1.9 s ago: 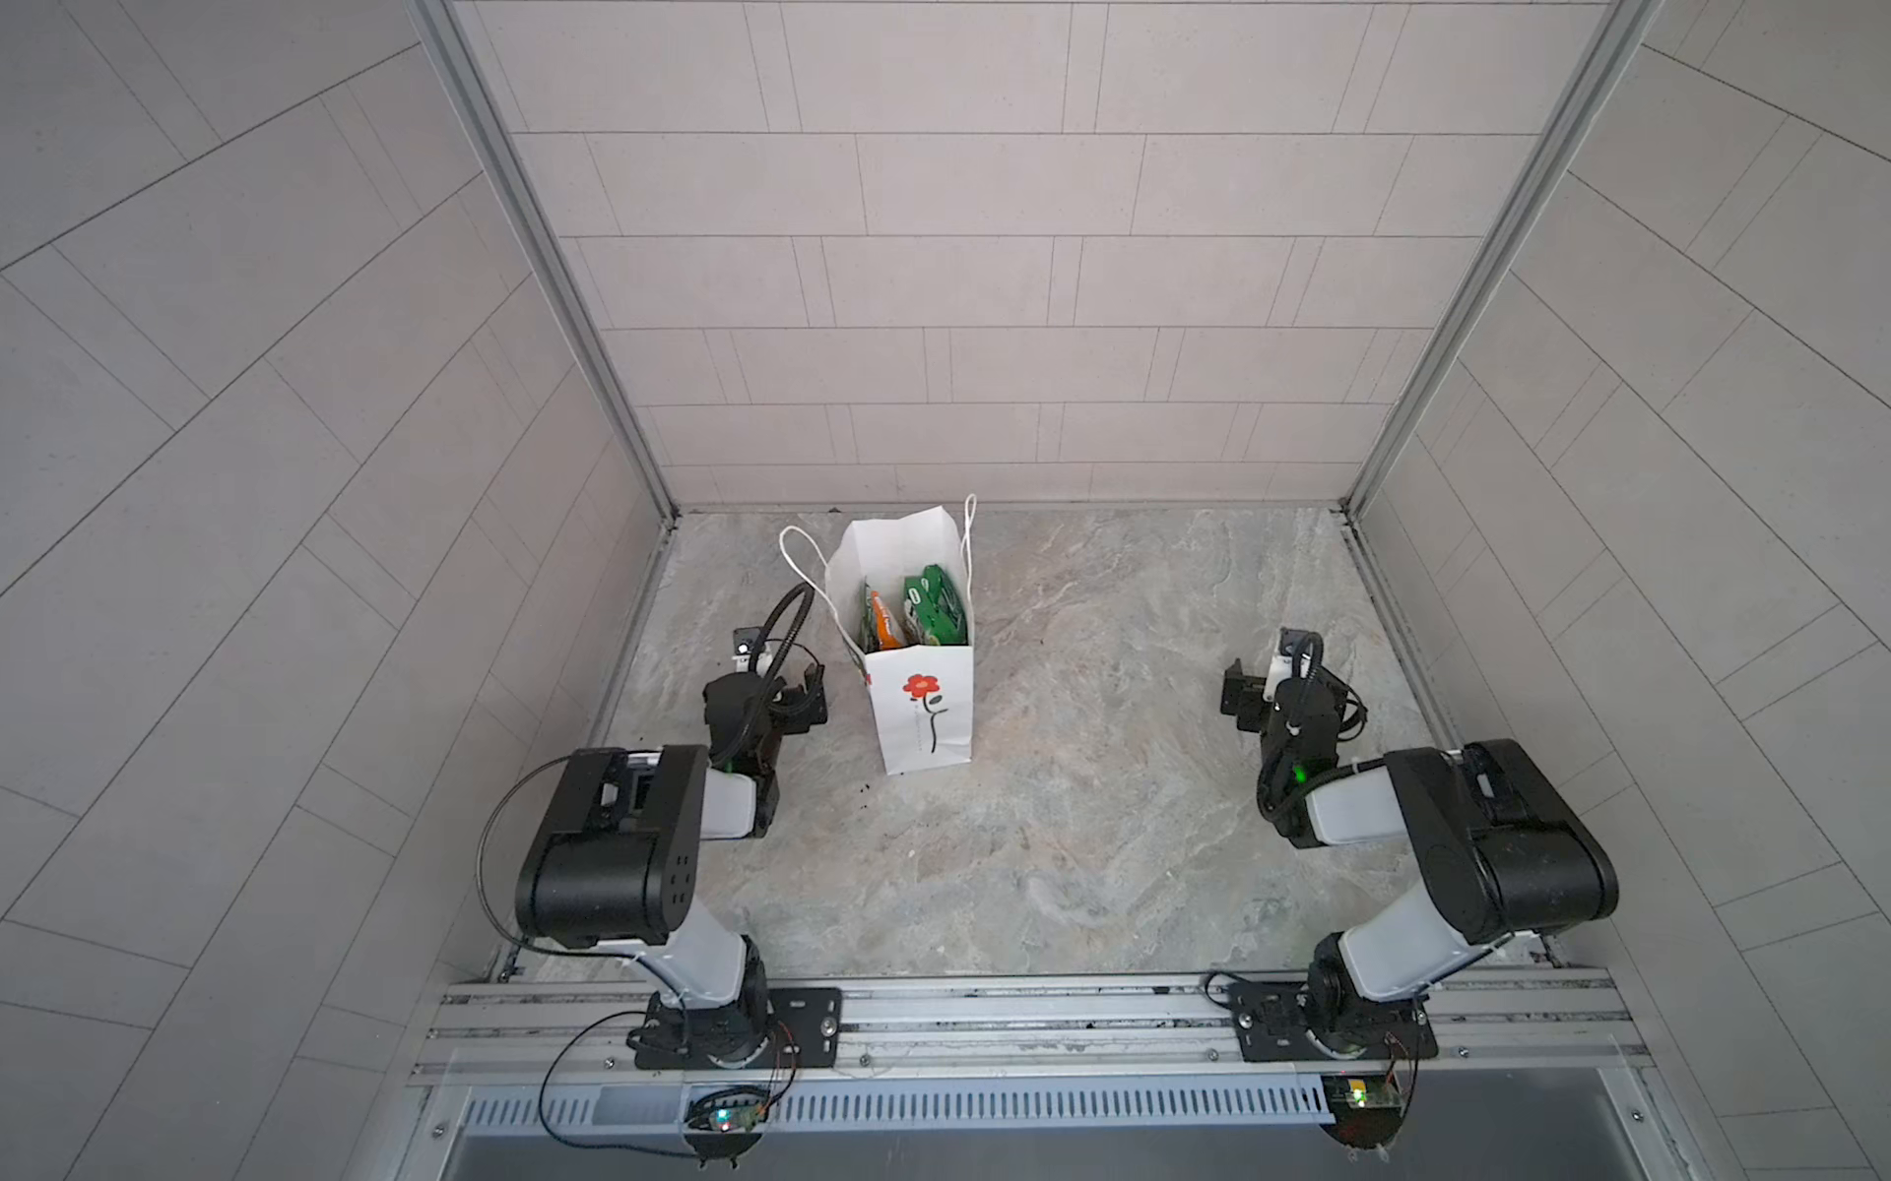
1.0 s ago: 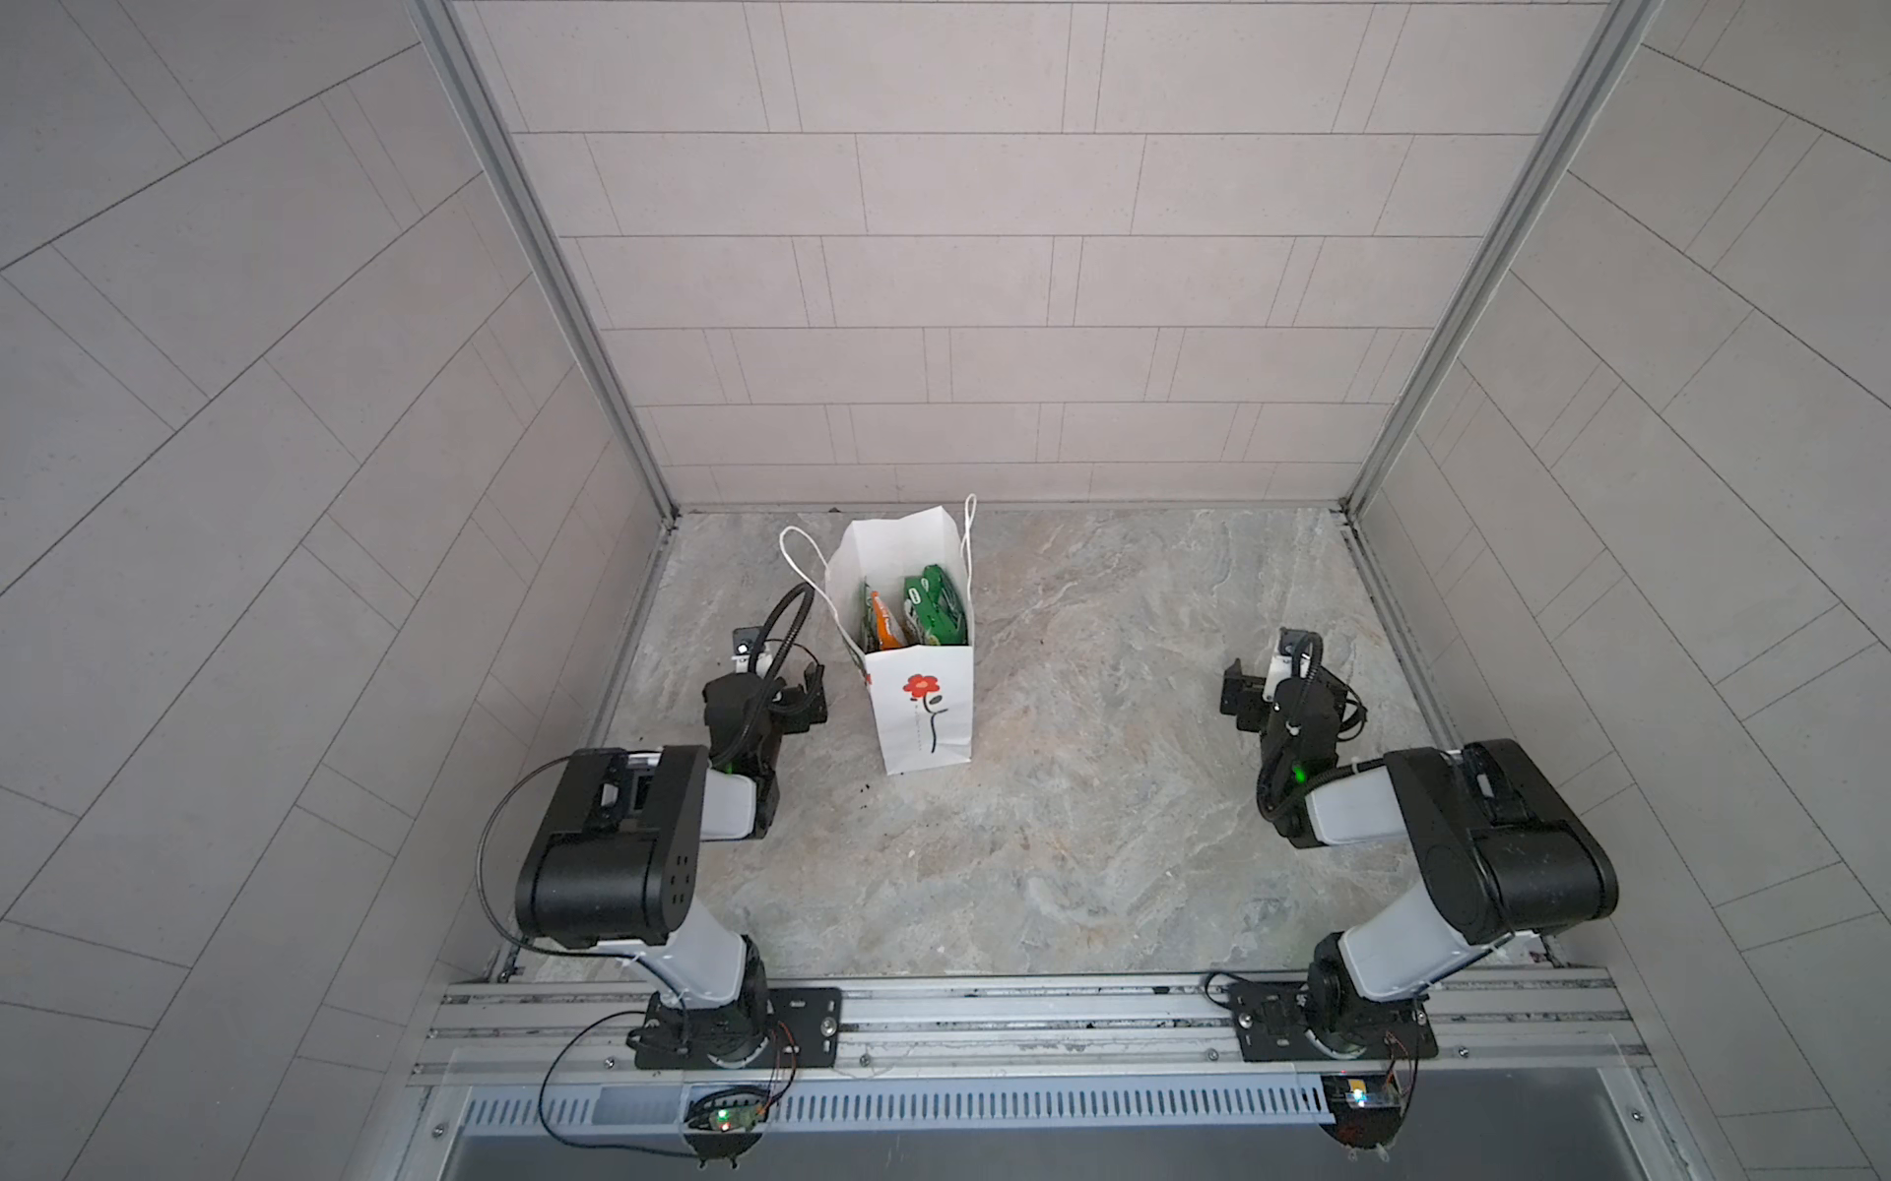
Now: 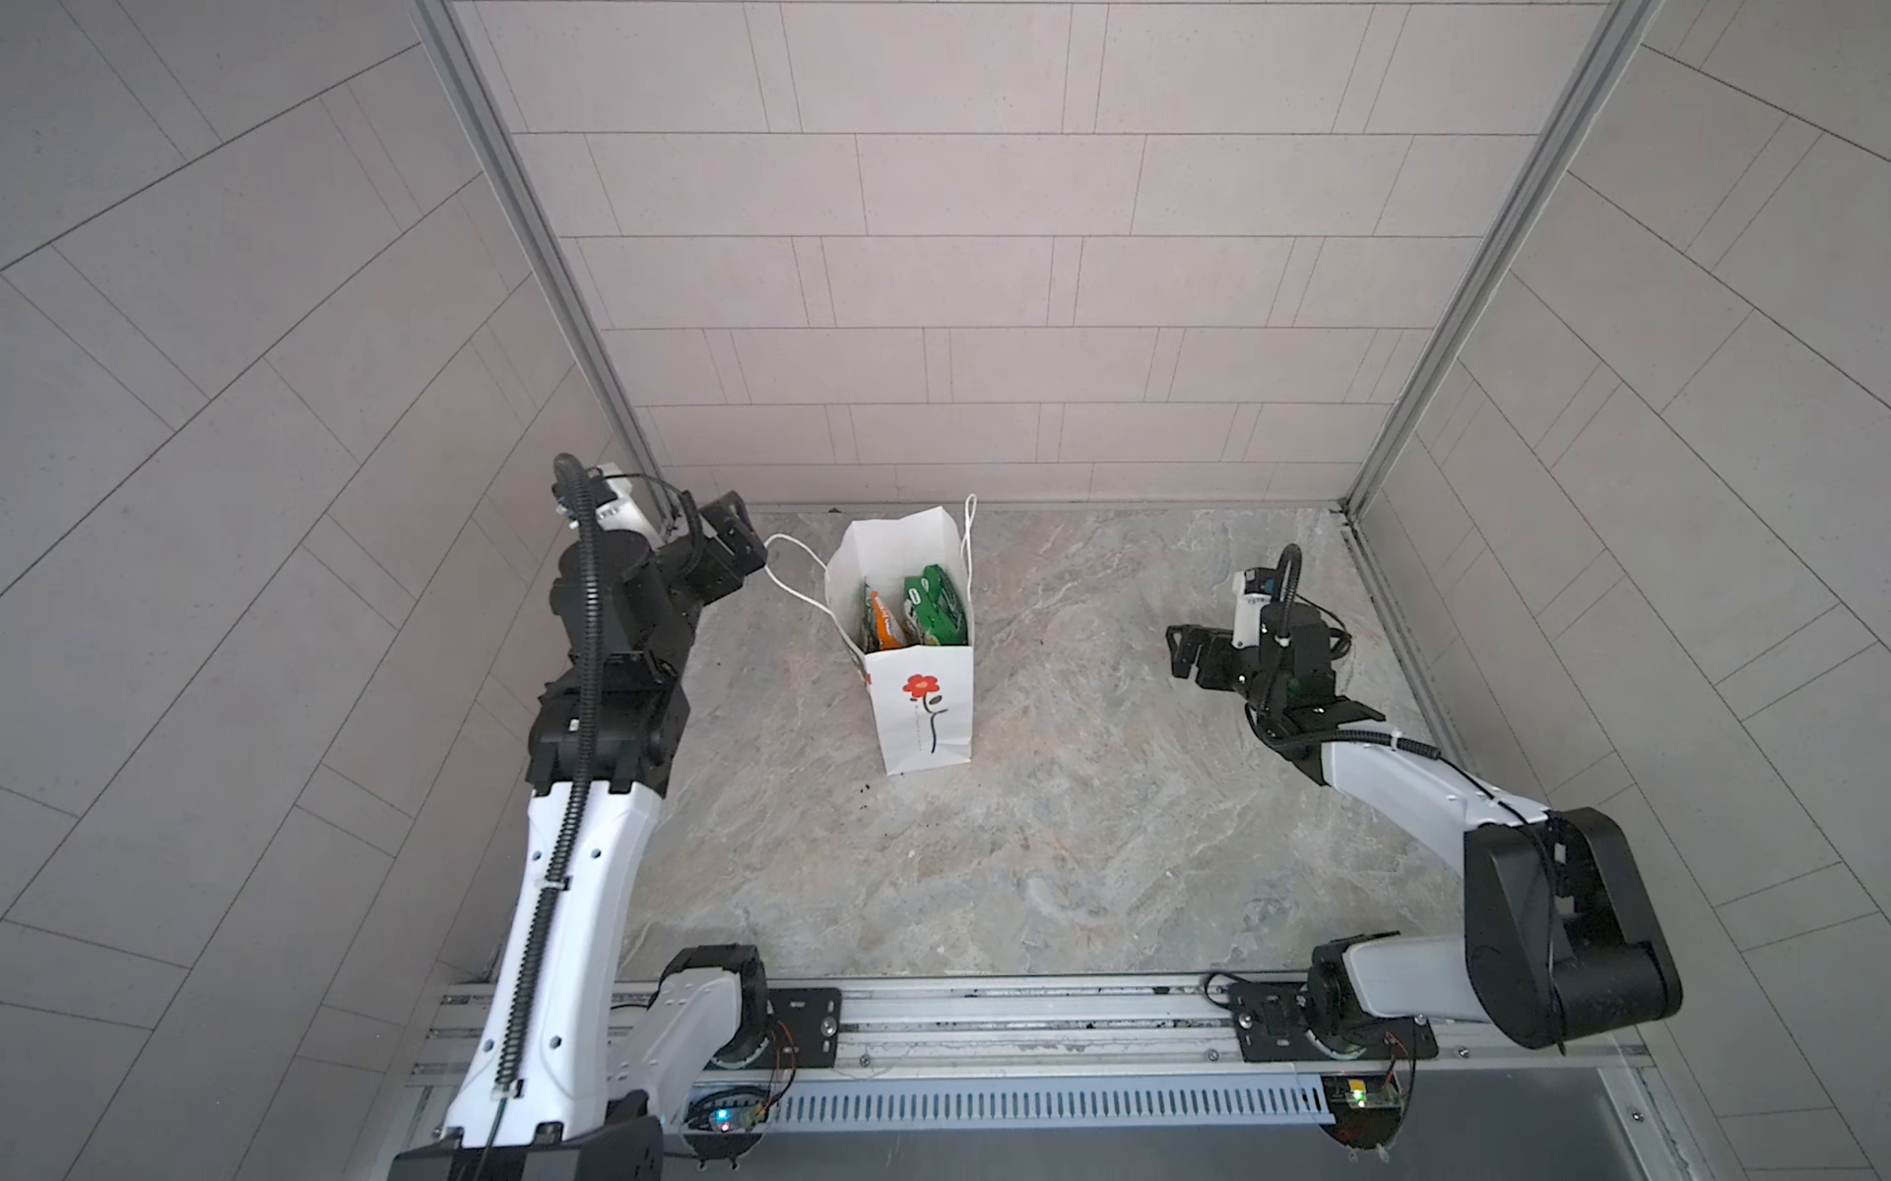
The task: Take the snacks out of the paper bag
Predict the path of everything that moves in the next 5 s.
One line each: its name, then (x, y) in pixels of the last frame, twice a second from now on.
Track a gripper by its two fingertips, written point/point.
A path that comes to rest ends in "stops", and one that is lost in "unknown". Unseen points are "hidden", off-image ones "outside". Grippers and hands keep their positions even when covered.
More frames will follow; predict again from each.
white paper bag with flower print: (907, 641) (907, 641) (907, 641) (907, 641) (928, 635) (928, 626) (921, 612) (951, 636) (981, 677) stops
orange snack packet: (889, 635) (889, 635) (889, 635) (889, 635) (907, 632) (916, 626) (907, 619) (937, 641) (977, 669) stops
green and yellow snack packet: (922, 620) (922, 620) (922, 620) (922, 620) (934, 617) (949, 620) (925, 625) (954, 645) (979, 663) stops
green snack packet: (942, 614) (942, 614) (942, 614) (942, 614) (951, 614) (963, 617) (938, 626) (965, 651) (987, 669) stops
left gripper: (733, 496)/(762, 555) (783, 508)/(798, 558) (783, 528)/(786, 573) (792, 523)/(792, 555) (866, 490)/(866, 502) (942, 490)/(942, 502) (971, 518)/(971, 528) (1004, 552)/(1004, 560) (1033, 578)/(1033, 587) stops
right gripper: (1173, 667)/(1170, 629) (1123, 676)/(1111, 638) (1099, 682)/(1081, 647) (1067, 712)/(1043, 679) (1022, 717)/(996, 688) (972, 723)/(951, 694) (951, 712)/(930, 682) (1026, 709)/(1016, 677) (1109, 709)/(1092, 672) (1099, 744)/(1061, 703) (1061, 758)/(1022, 727)

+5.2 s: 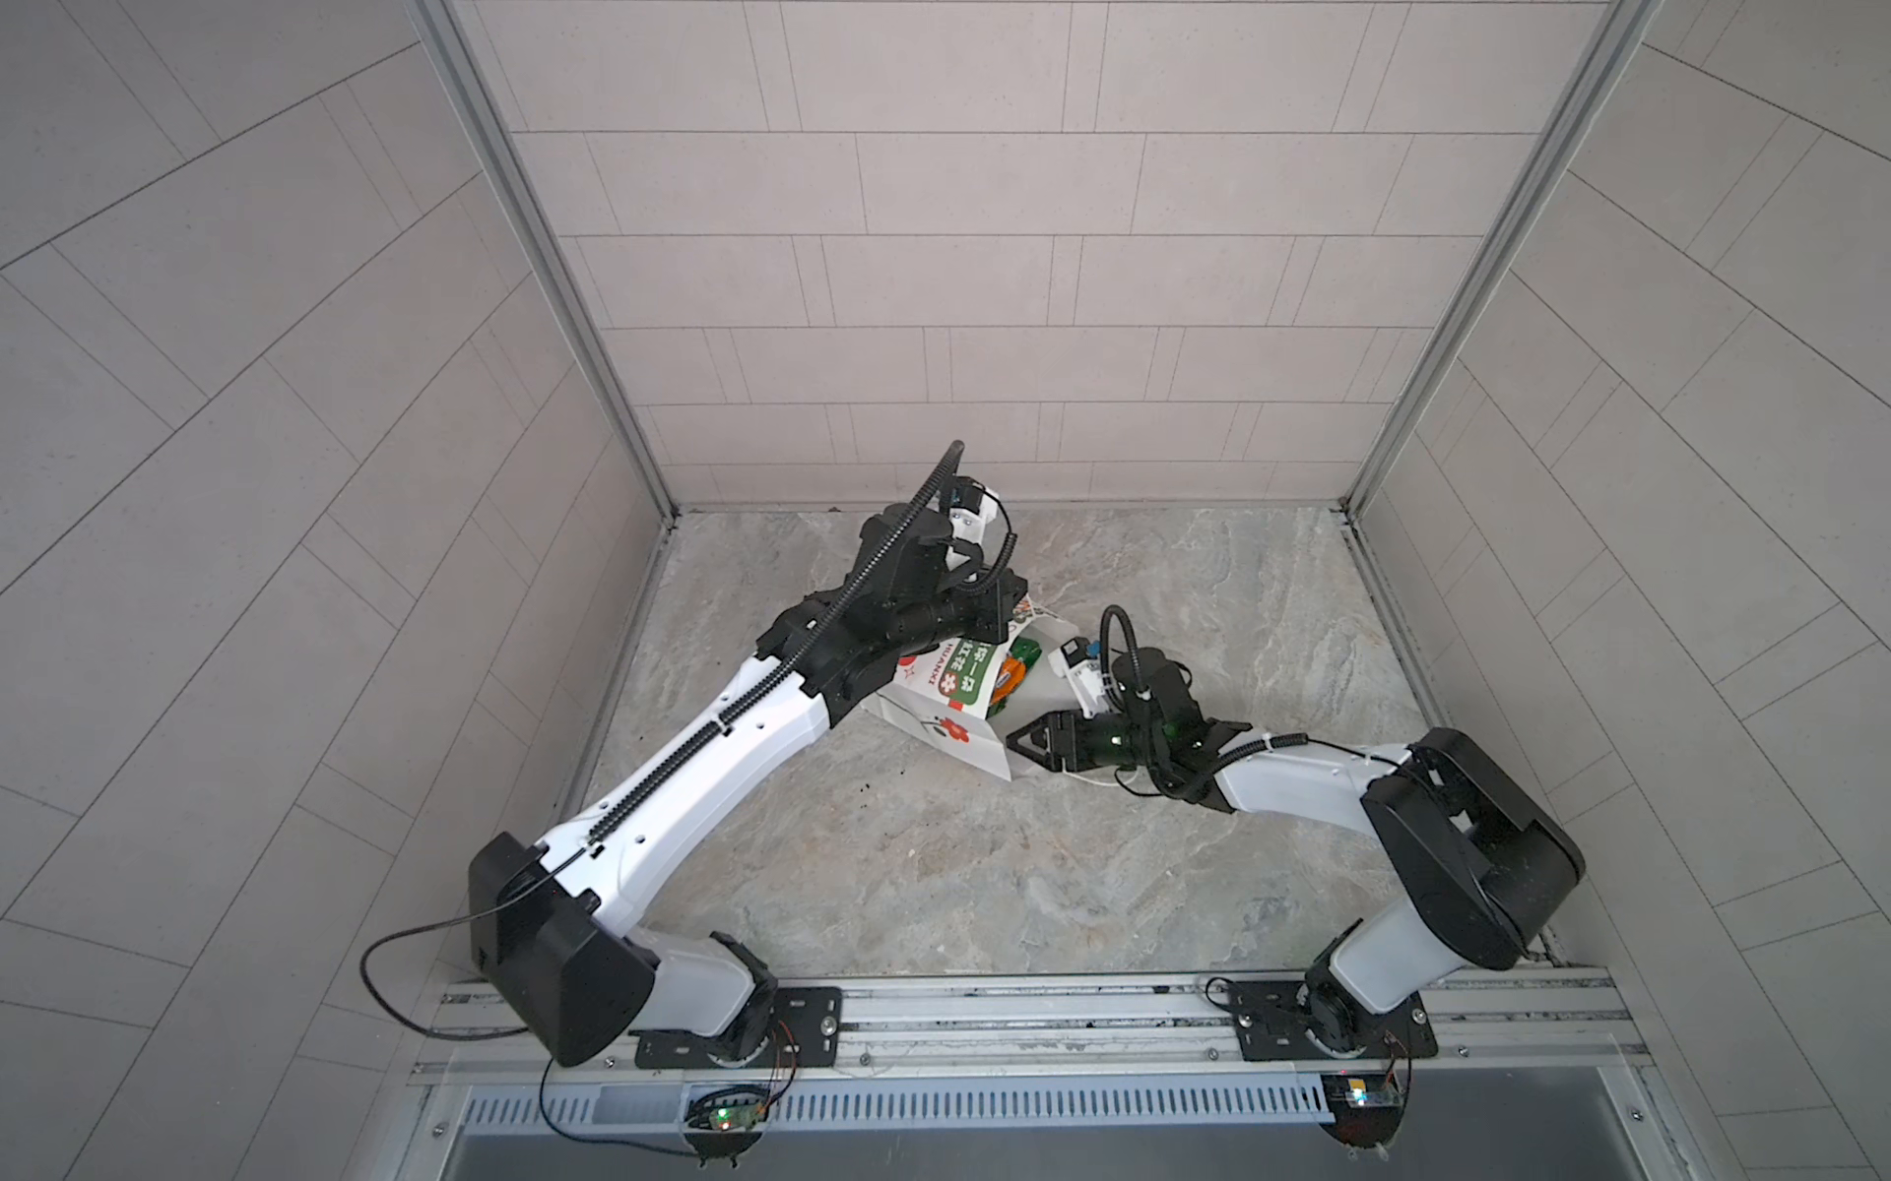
orange snack packet: (984, 673) (984, 673) (984, 673) (984, 671) (982, 669) (981, 667) (983, 670) (992, 676) (1006, 683) (1037, 687) (1108, 660)
left gripper: (1025, 585)/(1025, 593) (1019, 593)/(1019, 602) (1019, 593)/(1019, 602) (1019, 593)/(1019, 602) (1019, 593)/(1019, 602) (1018, 593)/(1018, 602) (1007, 596)/(1007, 605) (989, 602)/(989, 611) (981, 609)/(981, 618) stops
right gripper: (1043, 765)/(1004, 738) (1022, 732)/(990, 706) (1018, 717)/(990, 687) (1013, 709)/(990, 679) (1000, 701)/(985, 675) (985, 693)/(980, 674) (984, 688)/(984, 676) (998, 685)/(998, 673) (1012, 678)/(1012, 667) (1040, 672)/(1040, 663) (1110, 644)/(1110, 635)

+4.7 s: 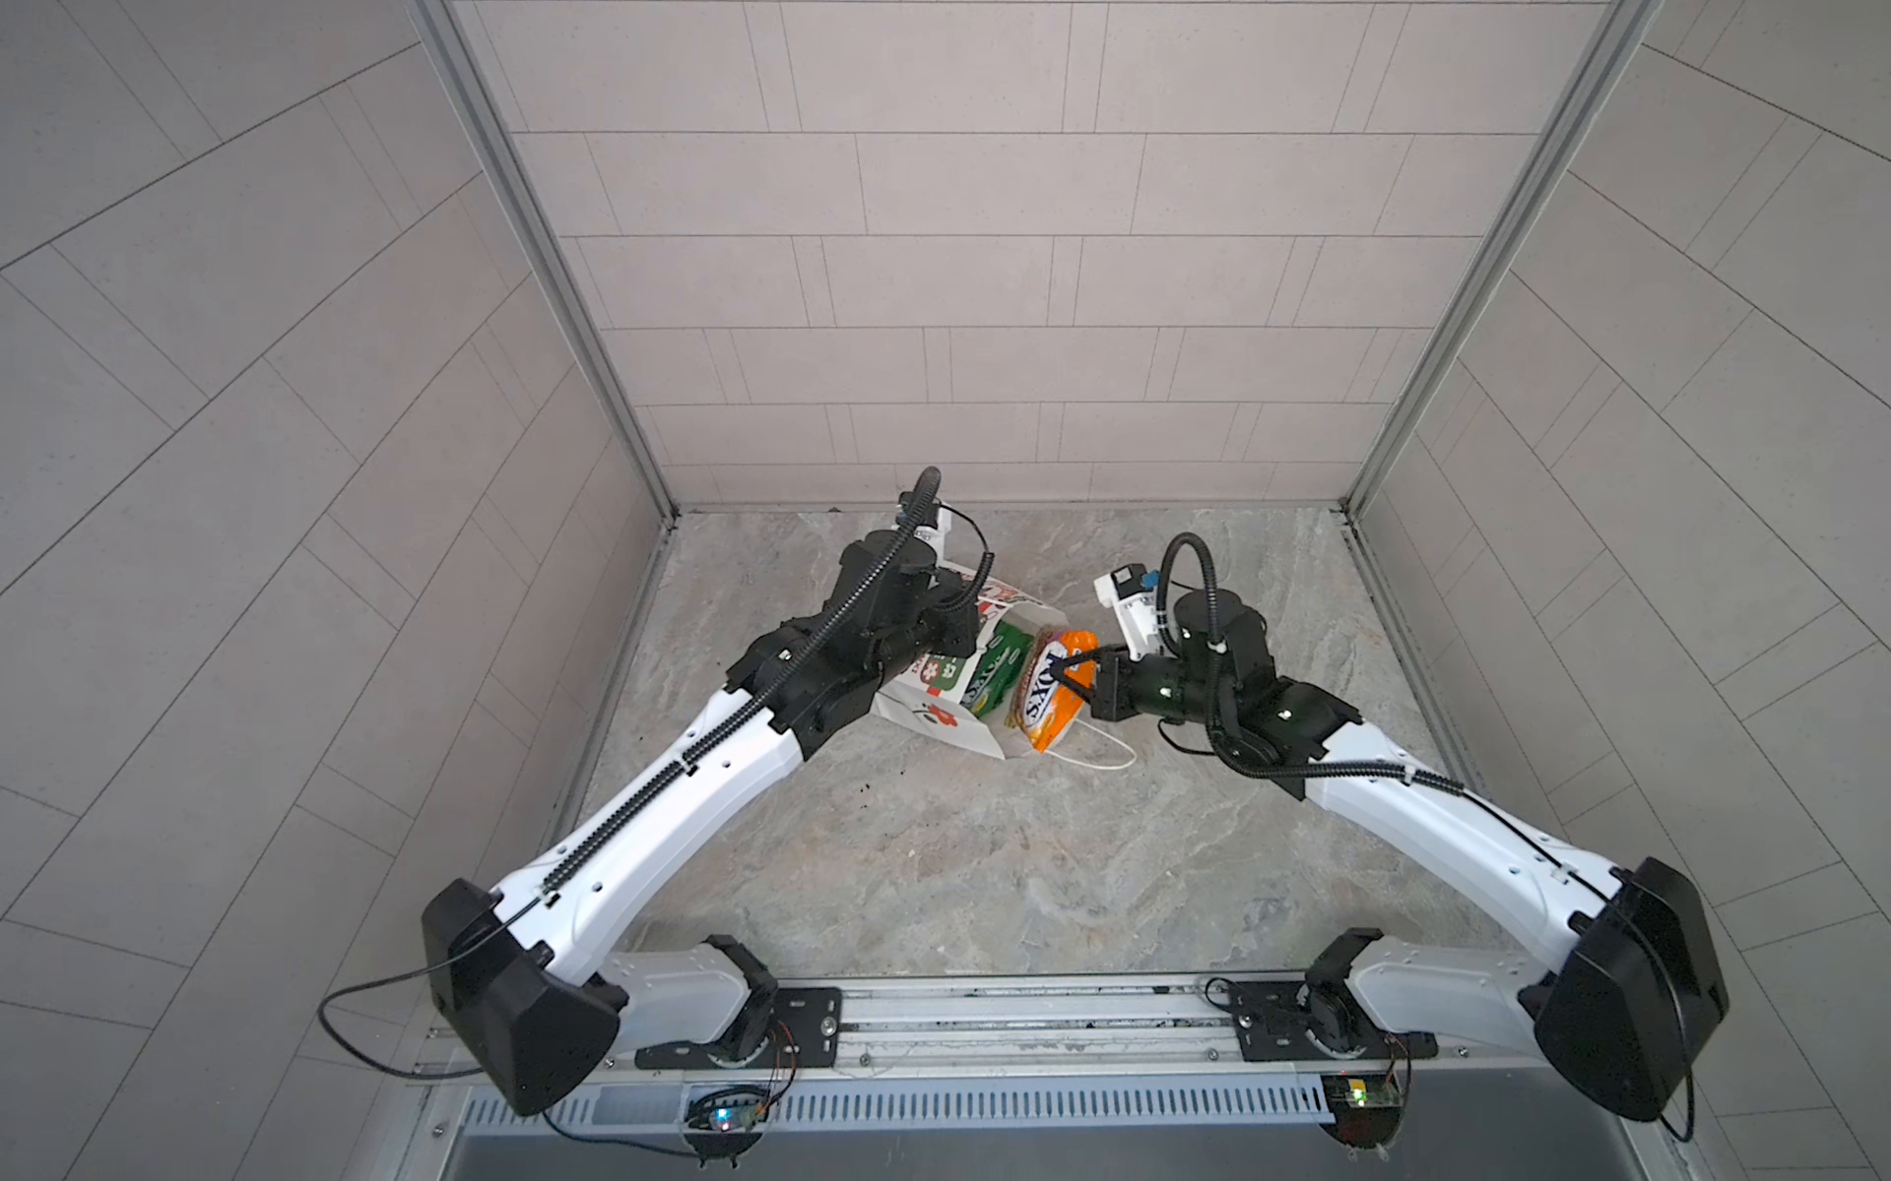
orange snack packet: (1055, 688) (1143, 641) (1168, 614) (1129, 588) (1100, 579) (1101, 591) (1107, 599) stops
right gripper: (1055, 670)/(1055, 661) (1146, 626)/(1146, 617) (1171, 602)/(1171, 593) (1132, 576)/(1132, 567) (1108, 570)/(1108, 561) (1128, 585)/(1128, 576) (1139, 595)/(1139, 586) (1162, 607)/(1166, 591) (1181, 624)/(1179, 603) (1151, 666)/(1127, 640) (1077, 734)/(1040, 705)

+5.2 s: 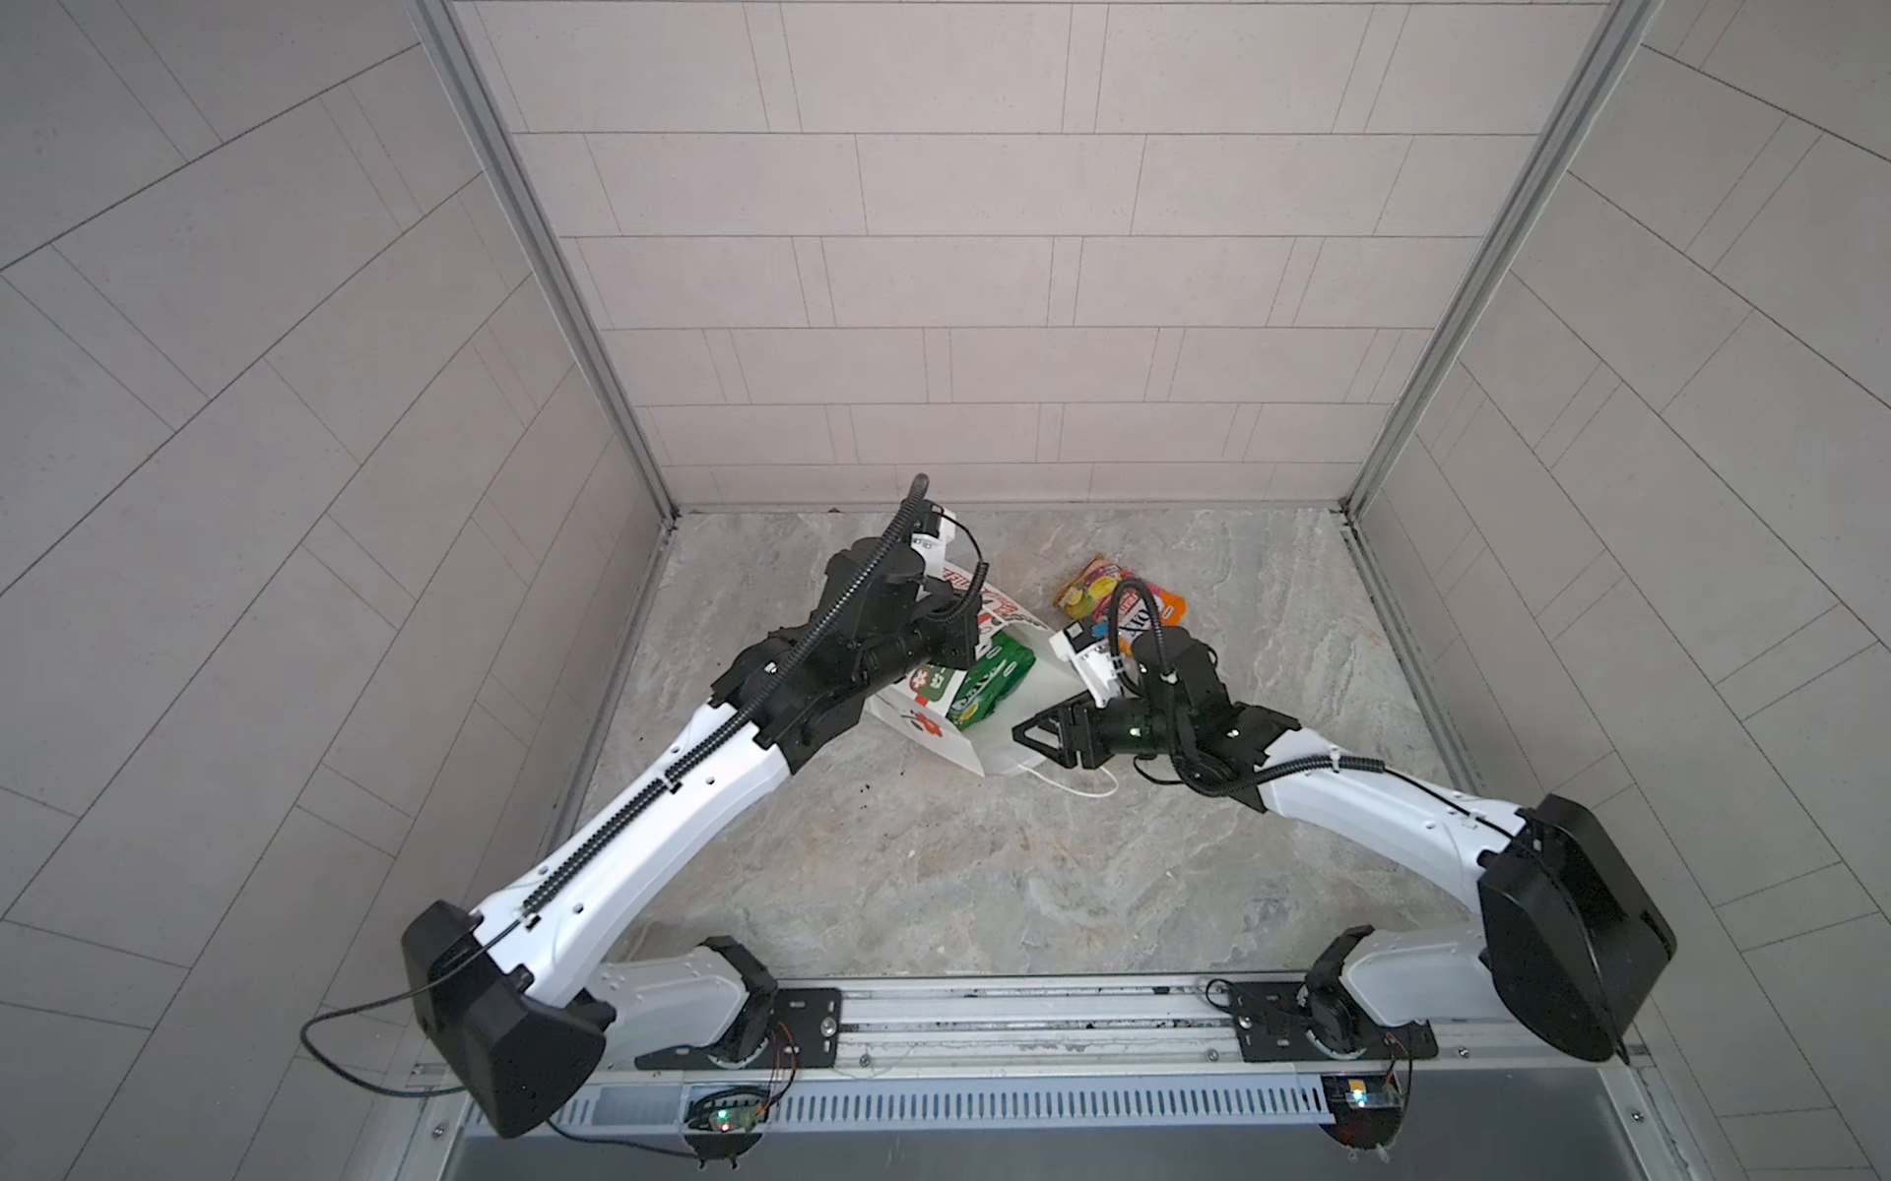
right gripper: (1049, 759)/(1011, 729) (1011, 759)/(972, 732) (1002, 738)/(969, 709) (993, 717)/(966, 688) (983, 709)/(966, 680) (973, 701)/(966, 673) (965, 692)/(963, 671) (962, 685)/(962, 674) (970, 688)/(970, 676) (991, 688)/(991, 678) (1012, 693)/(1012, 684)

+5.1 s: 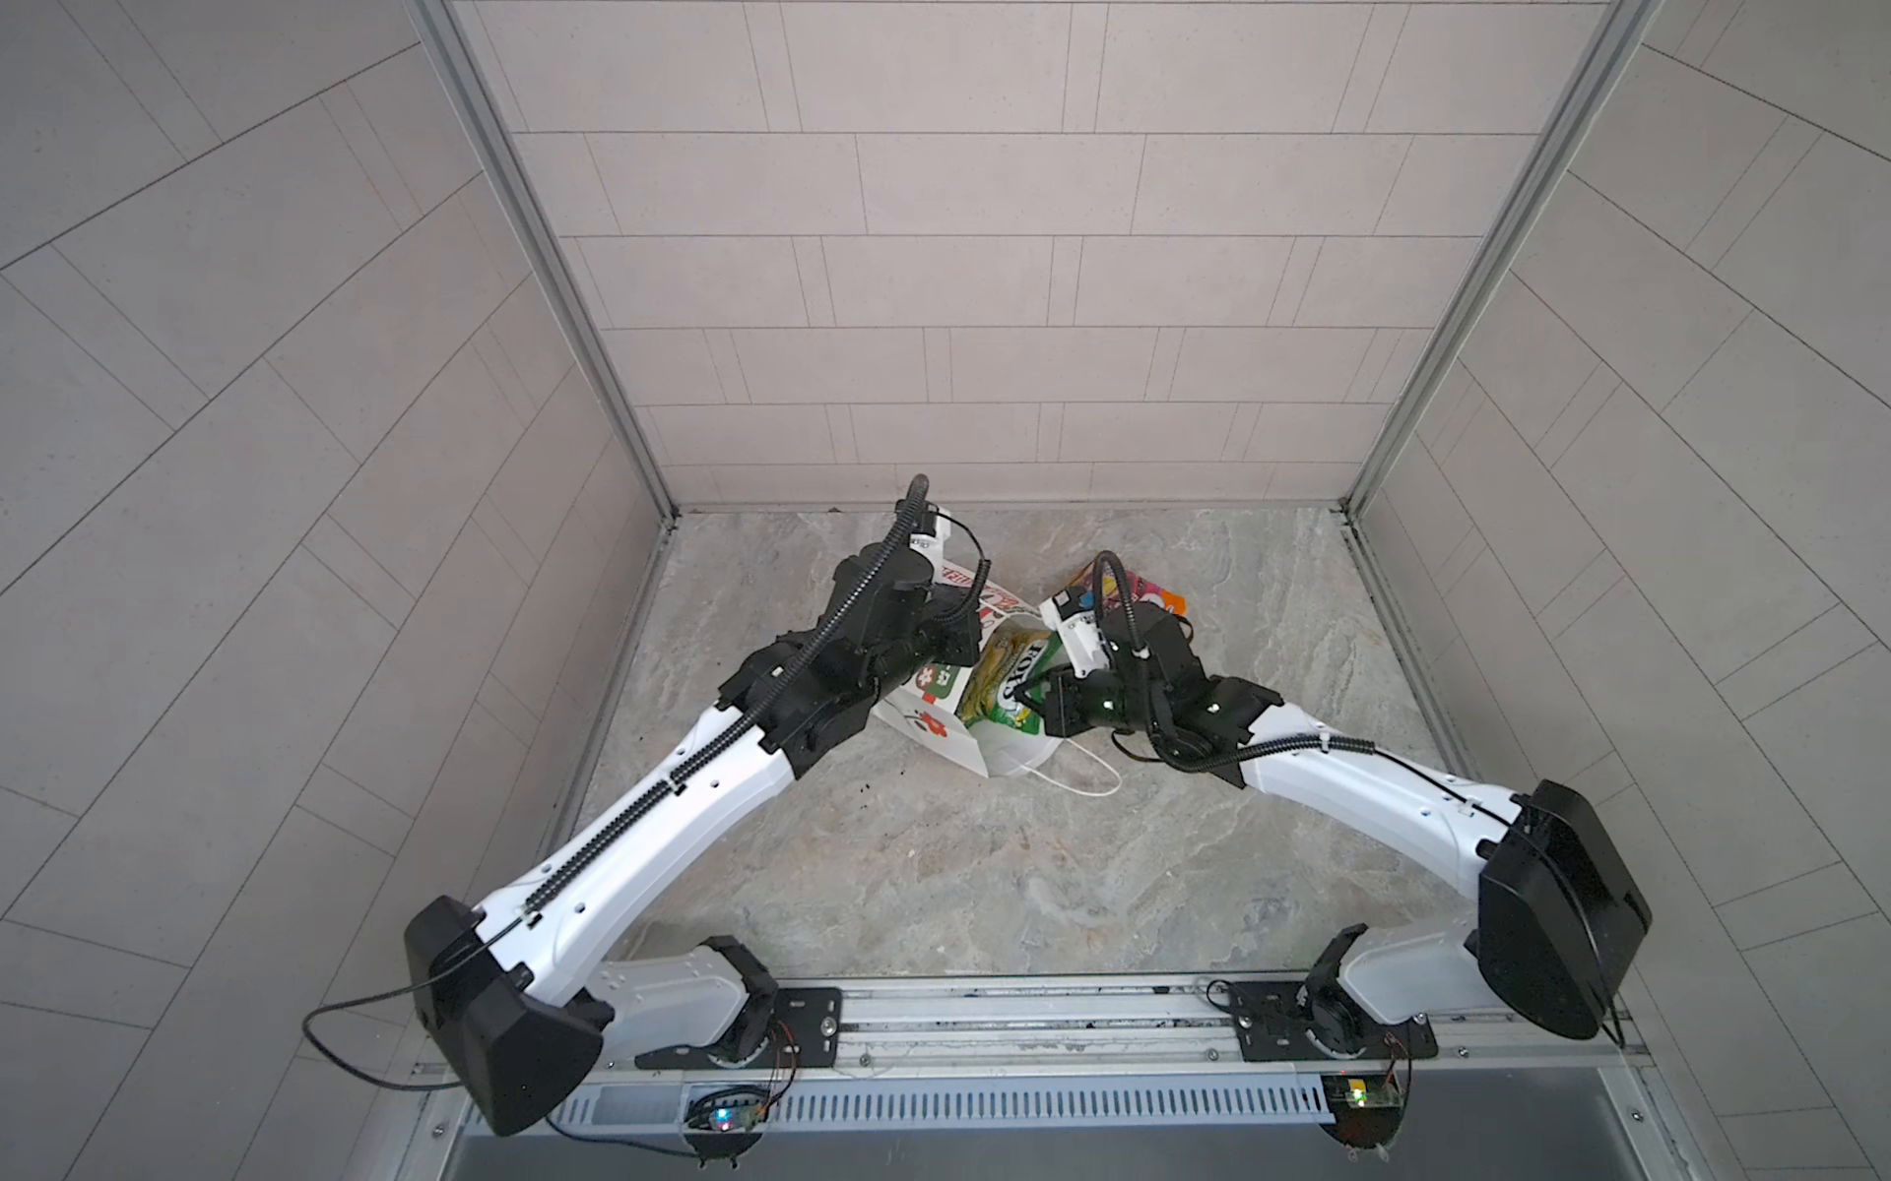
green and yellow snack packet: (1013, 676) (1032, 676) (1083, 649) (1161, 626) (1202, 634) (1201, 637) (1194, 621) (1212, 627) (1217, 635) (1227, 647) (1229, 647)
right gripper: (1016, 694)/(1016, 685) (1035, 689)/(1035, 680) (1090, 650)/(1090, 641) (1179, 608)/(1179, 599) (1218, 614)/(1218, 605) (1215, 619)/(1215, 610) (1204, 604)/(1204, 595) (1235, 631)/(1235, 621) (1246, 644)/(1247, 626) (1257, 656)/(1255, 627) (1211, 678)/(1188, 645)

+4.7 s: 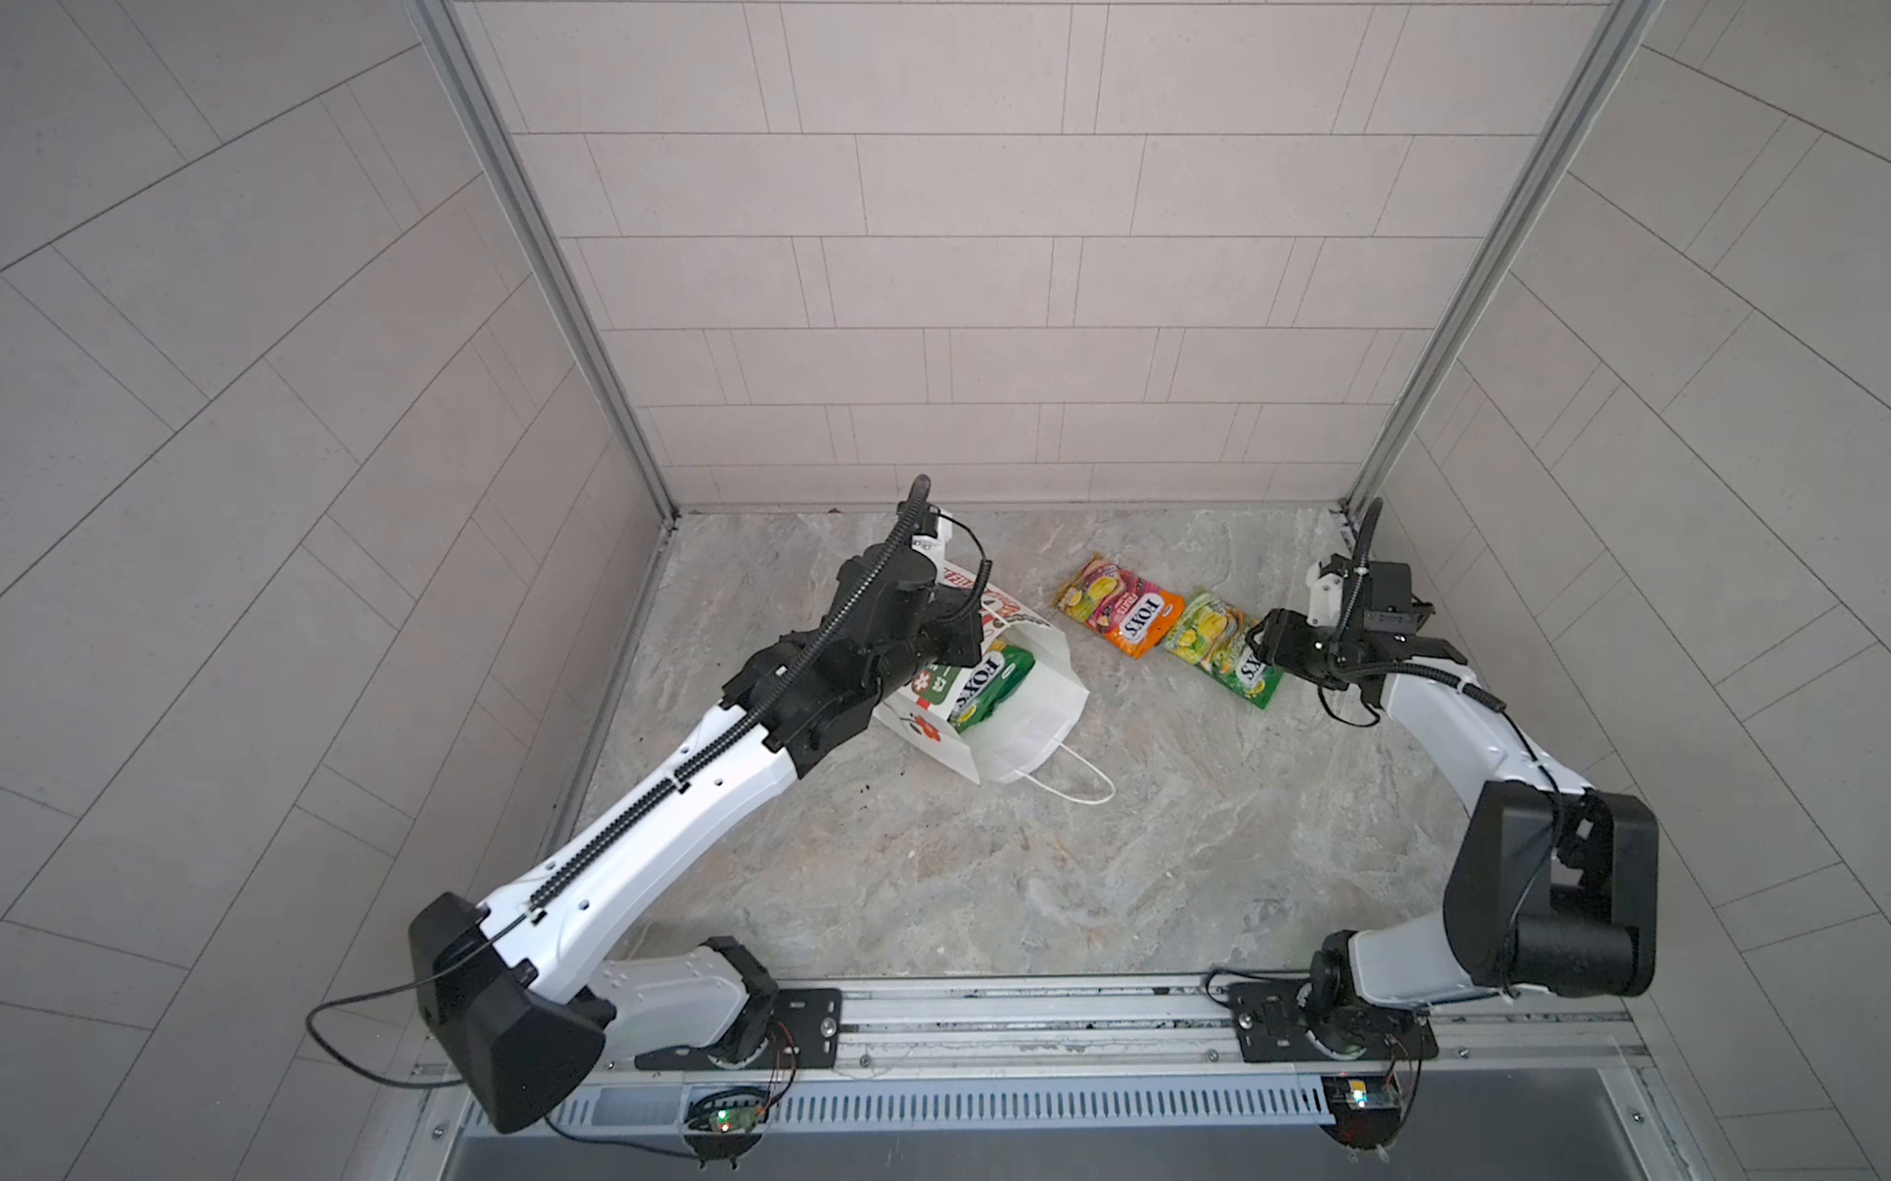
right gripper: (1259, 658)/(1247, 629) (1179, 692)/(1149, 657) (1114, 723)/(1073, 686) (1070, 751)/(1030, 718) (1025, 779)/(987, 750) (1012, 756)/(985, 725) (999, 734)/(981, 702) (983, 715)/(969, 686) (971, 702)/(963, 679) stops

